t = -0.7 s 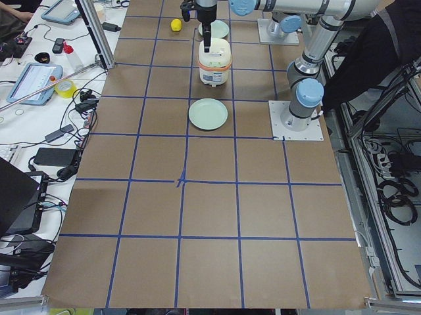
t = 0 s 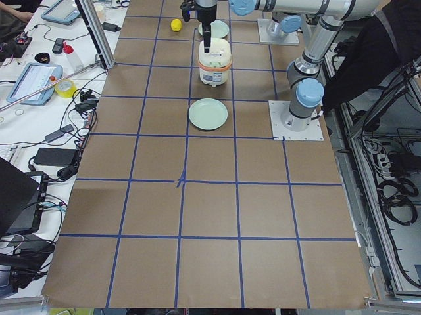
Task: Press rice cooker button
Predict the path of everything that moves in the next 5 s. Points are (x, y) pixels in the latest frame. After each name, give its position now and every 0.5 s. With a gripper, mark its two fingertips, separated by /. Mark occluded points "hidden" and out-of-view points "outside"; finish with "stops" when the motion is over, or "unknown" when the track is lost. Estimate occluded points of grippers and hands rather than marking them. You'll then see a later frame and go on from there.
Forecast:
right gripper: outside outside outside outside outside (213, 17)/(213, 16) (213, 27)/(213, 26) (214, 36)/(214, 35) (214, 37)/(214, 36) (213, 30)/(213, 29) (213, 24)/(213, 22)

